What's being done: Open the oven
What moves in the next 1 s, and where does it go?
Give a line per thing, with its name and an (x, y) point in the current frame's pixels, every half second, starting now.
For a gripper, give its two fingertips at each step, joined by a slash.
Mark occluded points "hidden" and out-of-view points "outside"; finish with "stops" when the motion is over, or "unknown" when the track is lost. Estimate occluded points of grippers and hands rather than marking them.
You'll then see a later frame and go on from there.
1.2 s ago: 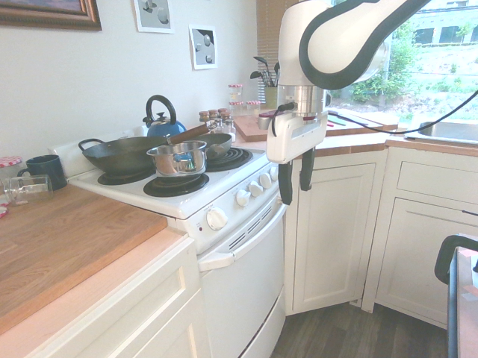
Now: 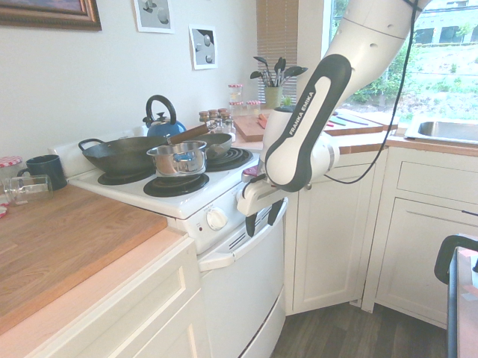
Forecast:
robot gripper: (251, 236)/(270, 225) (256, 238)/(272, 225) (269, 240)/(281, 227)

